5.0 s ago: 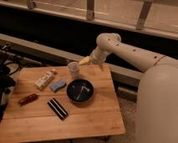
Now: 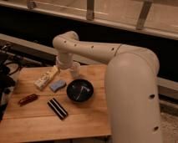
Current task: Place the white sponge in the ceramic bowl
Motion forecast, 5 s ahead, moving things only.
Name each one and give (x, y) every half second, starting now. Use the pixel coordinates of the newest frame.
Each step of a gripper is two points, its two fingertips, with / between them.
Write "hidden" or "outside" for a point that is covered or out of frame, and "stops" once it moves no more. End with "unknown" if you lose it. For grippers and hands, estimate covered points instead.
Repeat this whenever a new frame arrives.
robot's right gripper: (53, 80)/(73, 72) (50, 81)/(70, 72) (48, 83)/(68, 73) (47, 85)/(66, 74) (46, 86)/(65, 75) (46, 88)/(64, 76) (45, 89)/(63, 77) (46, 85)/(63, 75) (46, 86)/(62, 75) (46, 88)/(62, 76) (45, 89)/(61, 77)

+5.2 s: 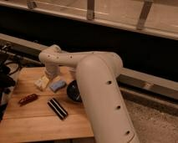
robot's right gripper: (45, 89)/(61, 77) (50, 90)/(66, 79) (54, 90)/(70, 80) (50, 89)/(66, 79) (52, 89)/(67, 79) (51, 89)/(67, 79) (49, 88)/(65, 79) (52, 88)/(68, 80) stops

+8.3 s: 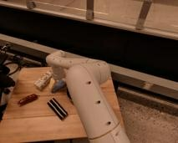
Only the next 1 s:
robot's right gripper: (52, 90)/(66, 81) (56, 88)/(62, 84) (59, 86)/(60, 85)

